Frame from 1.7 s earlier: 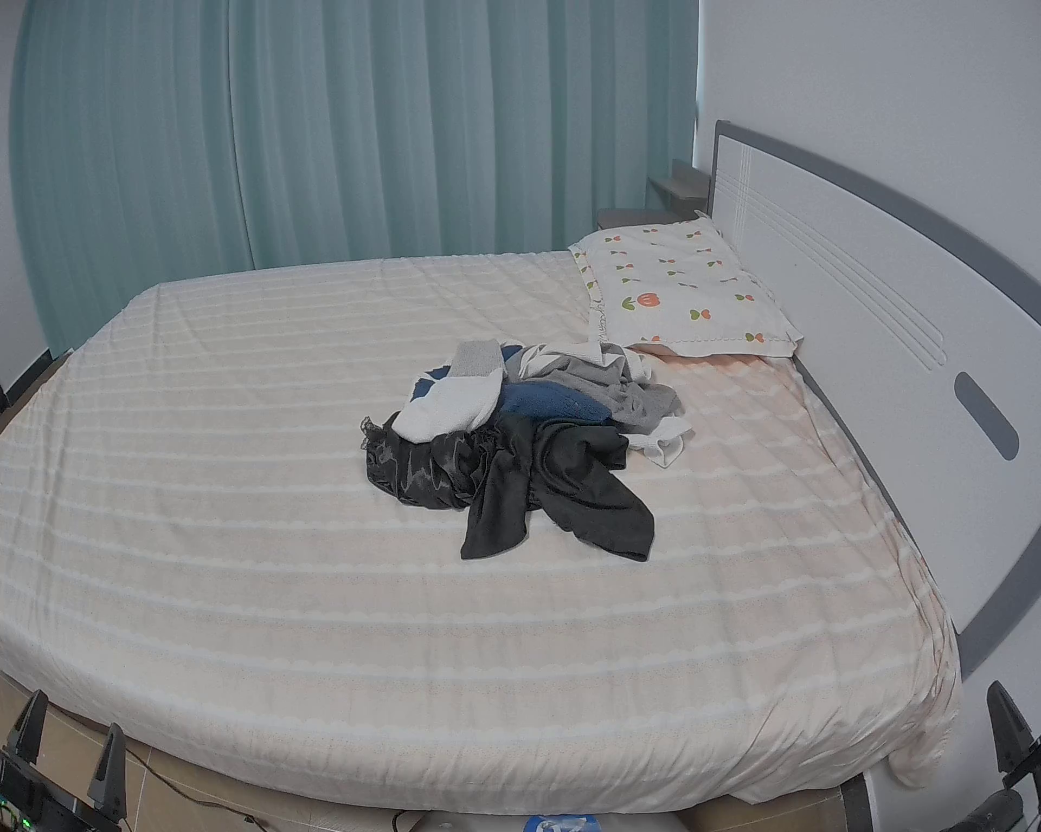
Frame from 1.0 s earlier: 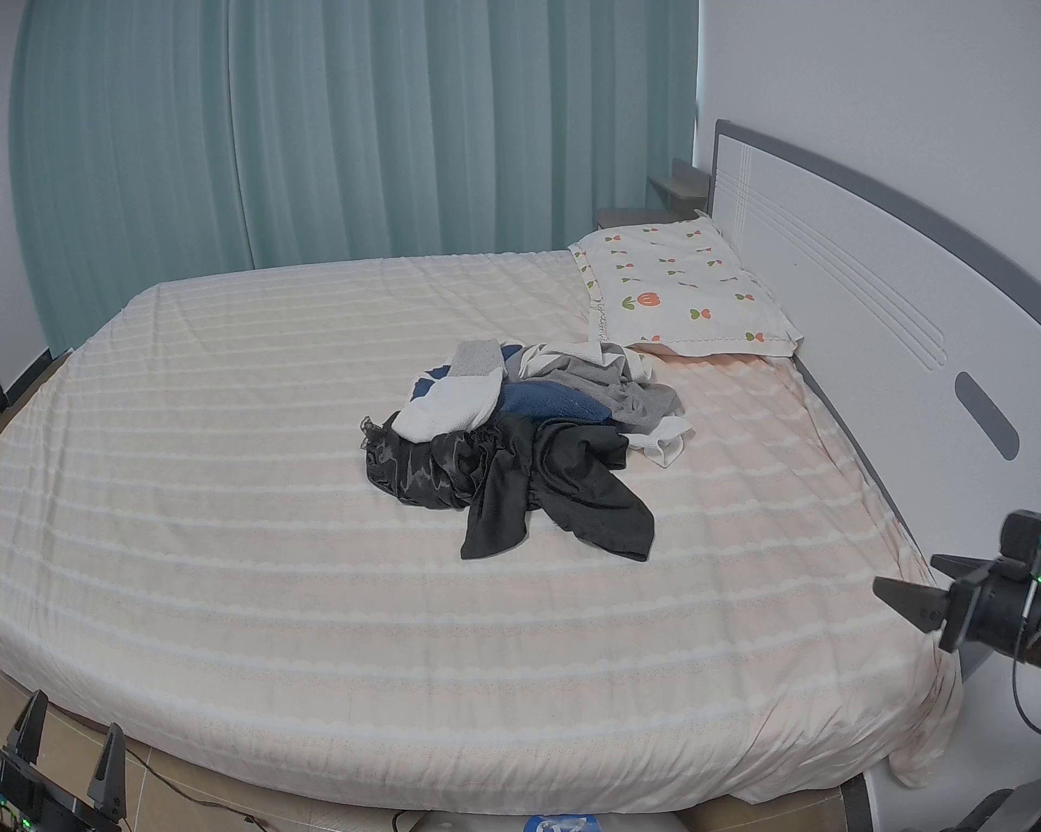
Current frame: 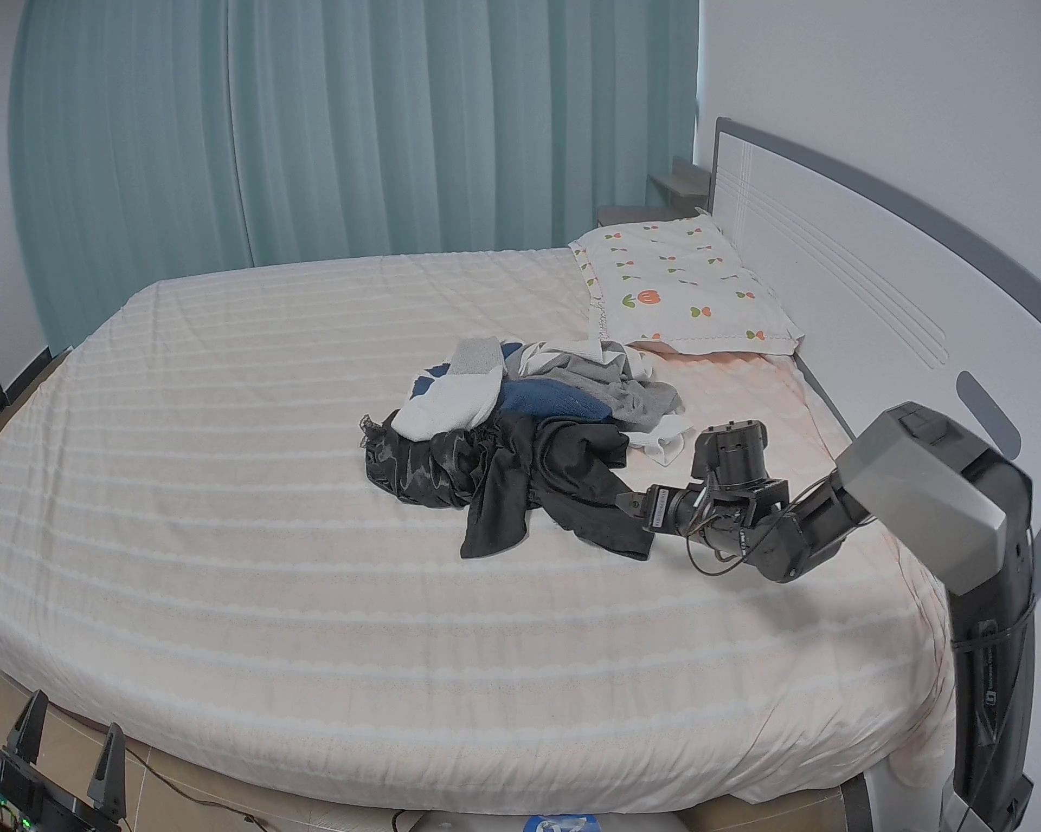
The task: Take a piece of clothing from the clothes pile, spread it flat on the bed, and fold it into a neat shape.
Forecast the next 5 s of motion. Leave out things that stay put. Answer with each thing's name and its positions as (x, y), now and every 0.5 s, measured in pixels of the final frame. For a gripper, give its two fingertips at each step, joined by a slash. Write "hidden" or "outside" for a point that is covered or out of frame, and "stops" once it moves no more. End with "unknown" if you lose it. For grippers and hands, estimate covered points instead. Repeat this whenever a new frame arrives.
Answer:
black T-shirt: (556, 481) (554, 480) (554, 481) (557, 485) (571, 500) (576, 511) stops
robot's left gripper: (44, 693)/(116, 727) (44, 693)/(116, 726) (44, 693)/(116, 726) (46, 693)/(118, 728) (24, 629)/(89, 665) (136, 555)/(209, 568) (320, 534)/(402, 525) (447, 547)/(517, 528) (446, 555)/(516, 535) (445, 553)/(513, 533) (472, 551)/(493, 544)
robot's right gripper: (624, 492)/(688, 503) (589, 516)/(650, 526) (610, 515)/(615, 516) (639, 536)/(644, 538) (664, 567)/(669, 568) (676, 585)/(681, 585) (674, 592)/(679, 593) (678, 593)/(683, 594) stops

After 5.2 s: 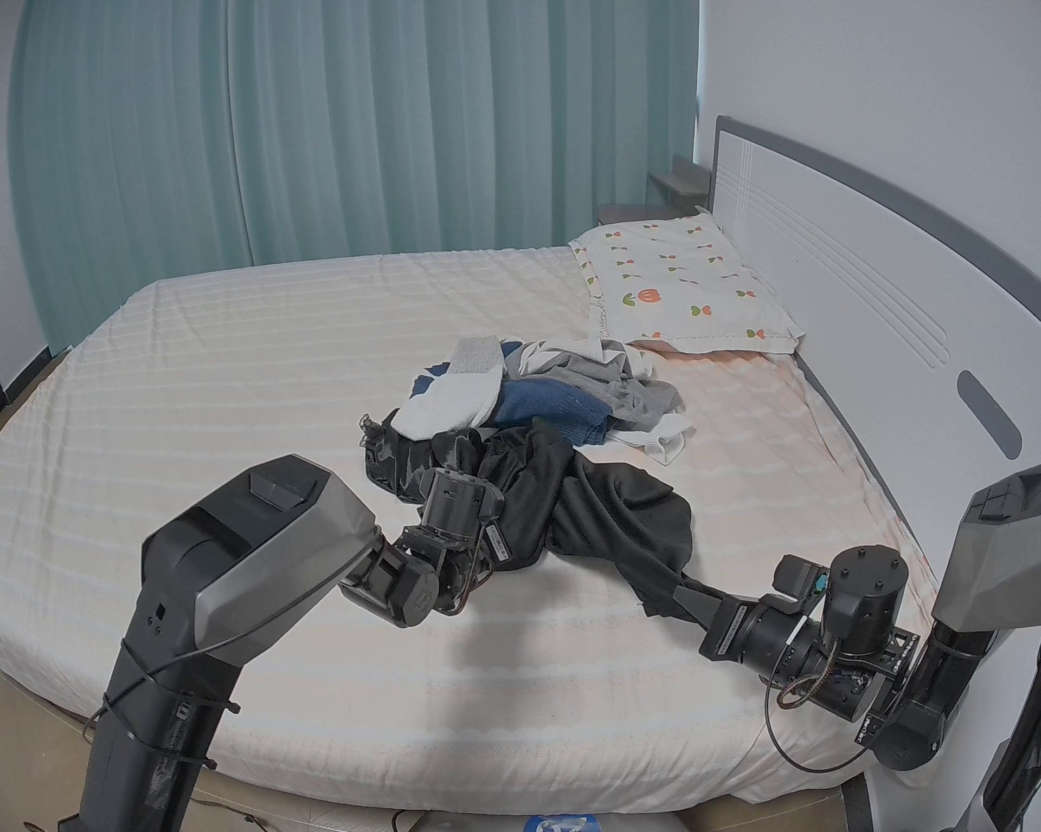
black T-shirt: (584, 514) (568, 498) (549, 523) (536, 545) (537, 544) (546, 541) (552, 539) (546, 542) (537, 543) (540, 546) (543, 553)
robot's left gripper: (474, 543)/(479, 541) (450, 490)/(454, 487) (401, 471)/(406, 467) (376, 518)/(380, 513) (362, 510)/(366, 505) (358, 503)/(361, 498) (348, 489)/(351, 484) (340, 486)/(343, 480) (335, 482)/(338, 476) stops
robot's right gripper: (681, 585)/(686, 586) (661, 498)/(666, 500) (678, 434)/(682, 436) (673, 504)/(677, 506) (677, 508)/(681, 510) (687, 495)/(691, 497) (685, 480)/(689, 482) (669, 473)/(673, 475) (663, 462)/(667, 465) (654, 452)/(659, 454) (650, 448)/(654, 450)

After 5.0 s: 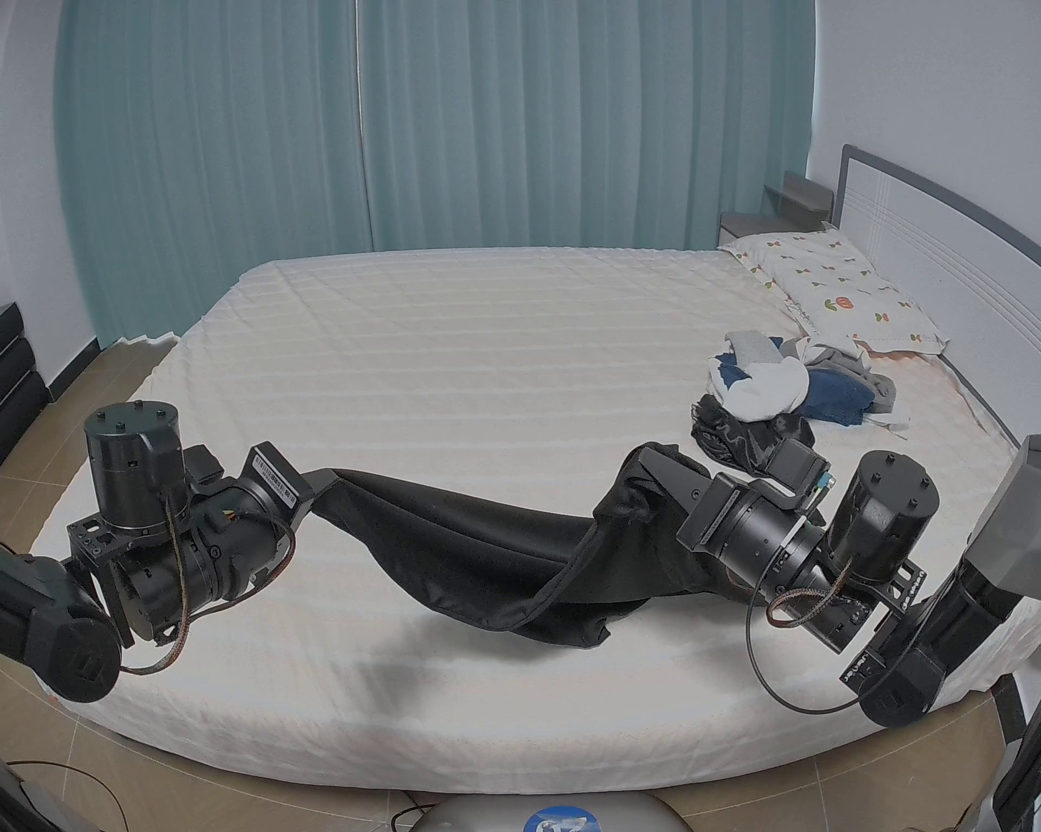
black T-shirt: (543, 553) (550, 562) (564, 591) (576, 530) (615, 424) (610, 444) (592, 484) (592, 525) (589, 554) (589, 560) (589, 588)
robot's left gripper: (331, 482)/(334, 477) (330, 500)/(333, 494) (342, 572)/(346, 567) (303, 425)/(306, 418) (314, 303)/(317, 295) (368, 321)/(371, 315) (402, 347)/(405, 342) (401, 397)/(436, 340) (381, 428)/(418, 371) (373, 496)/(417, 440) (371, 503)/(416, 444)
robot's right gripper: (650, 448)/(654, 450) (678, 461)/(682, 463) (725, 502)/(729, 503) (830, 319)/(831, 323) (857, 57)/(860, 64) (790, 142)/(793, 146) (760, 228)/(763, 232) (727, 289)/(760, 312) (732, 354)/(779, 383) (741, 428)/(789, 454) (719, 455)/(768, 479)

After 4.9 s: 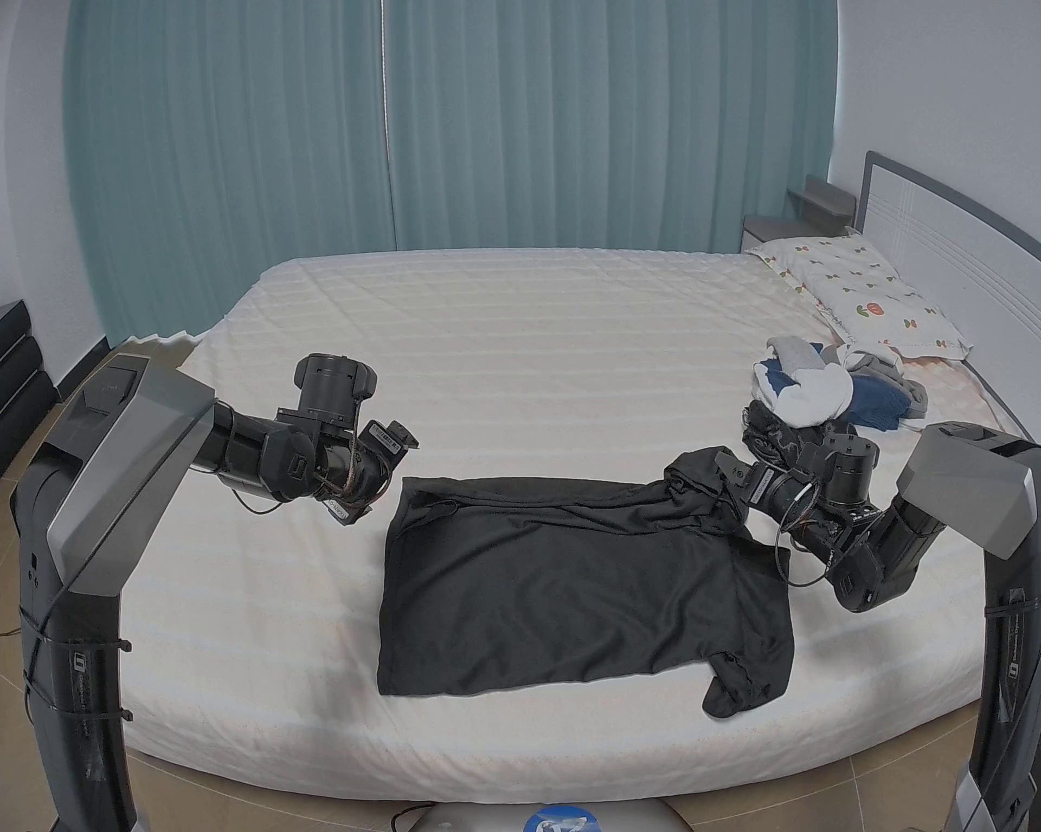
robot's left gripper: (370, 505)/(415, 446) (379, 507)/(422, 448) (382, 515)/(423, 458) (377, 509)/(418, 452) (381, 492)/(421, 438) (382, 492)/(425, 444) (419, 499)/(436, 485) (388, 461)/(391, 458) (361, 450)/(365, 445) (336, 465)/(374, 416) (330, 513)/(370, 462)
robot's right gripper: (725, 451)/(774, 474) (703, 466)/(753, 488) (705, 468)/(723, 474) (729, 390)/(731, 391) (715, 386)/(757, 408) (727, 443)/(772, 464) (754, 459)/(799, 481) (754, 464)/(798, 487) (744, 506)/(788, 526) (756, 543)/(800, 558) (781, 565)/(786, 567)

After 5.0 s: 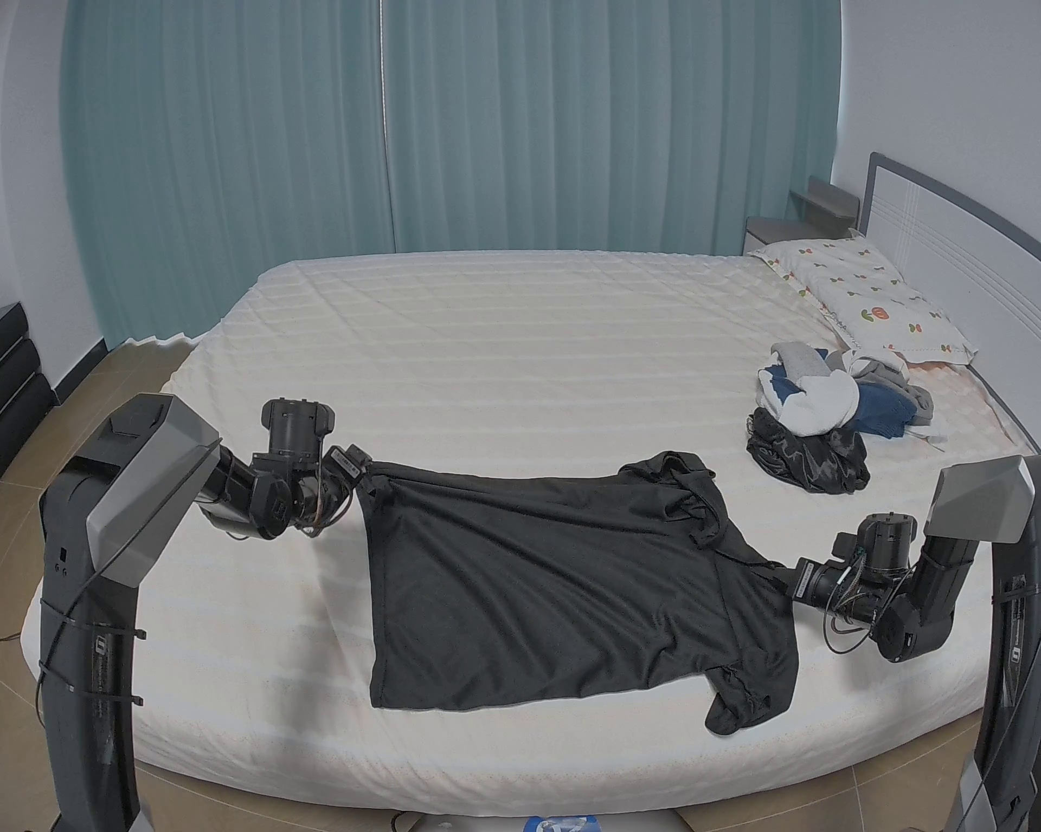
black T-shirt: (576, 588) (579, 588) (579, 588) (579, 588) (579, 588) (576, 588) (570, 597) (561, 619) (560, 631) stops
robot's left gripper: (330, 513)/(370, 462) (336, 609)/(386, 560) (352, 670)/(412, 627) (369, 684)/(435, 646) (395, 681)/(399, 679) (370, 680)/(374, 678) (332, 690)/(337, 689) (290, 725)/(295, 724) (275, 745)/(280, 745) (246, 743)/(326, 738) (273, 702)/(345, 674)
robot's right gripper: (781, 565)/(786, 567) (815, 583)/(819, 584) (819, 585)/(856, 612) (811, 633)/(847, 660) (788, 651)/(827, 675) (781, 656)/(797, 666) (807, 668)/(809, 669) (815, 716)/(818, 717) (815, 733)/(818, 733) (797, 701)/(843, 706) (794, 545)/(838, 569)

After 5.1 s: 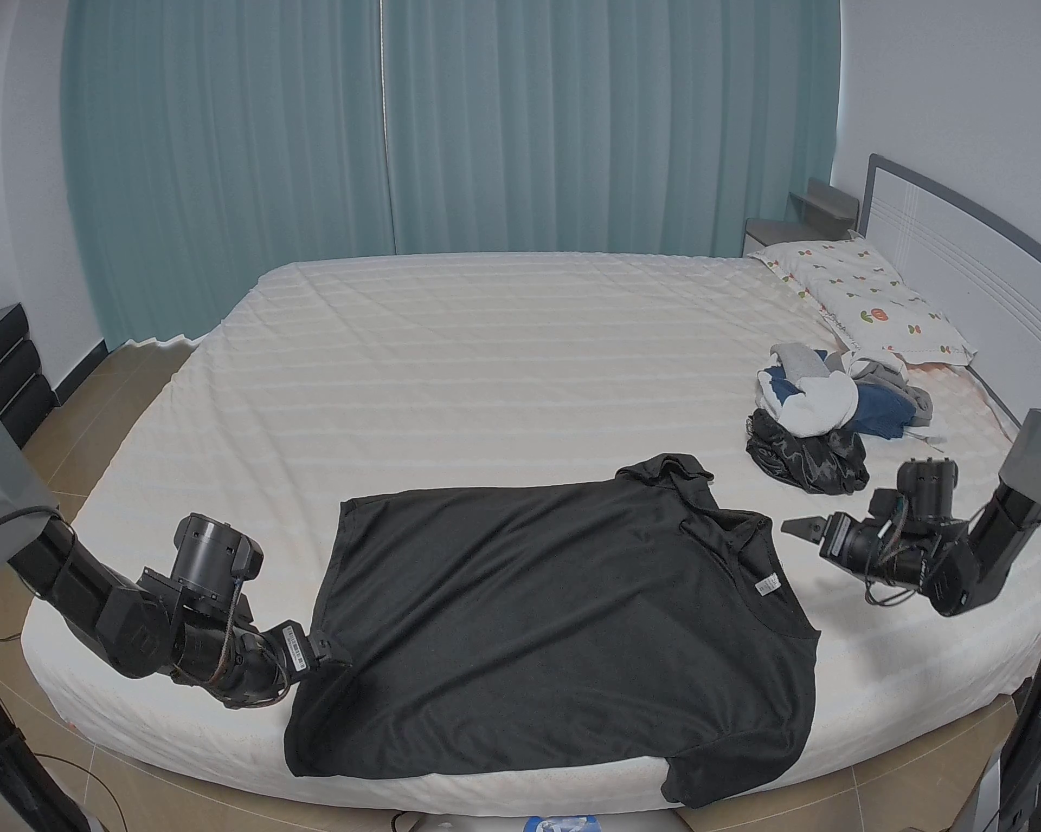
robot's left gripper: (279, 693)/(348, 661) (311, 672)/(367, 622) (314, 675)/(369, 624) (315, 679)/(369, 628) (312, 676)/(366, 624) (313, 677)/(366, 626) (316, 665)/(366, 611) (317, 643)/(363, 585) (307, 544)/(344, 484) (322, 493)/(360, 443) (331, 523)/(373, 482)
robot's right gripper: (786, 522)/(830, 548) (728, 485)/(775, 512) (740, 495)/(743, 497) (765, 478)/(768, 480) (761, 451)/(802, 479) (776, 500)/(817, 529) (776, 509)/(818, 538) (752, 507)/(795, 538) (760, 496)/(794, 538) (778, 499)/(803, 544) (779, 513)/(804, 557)

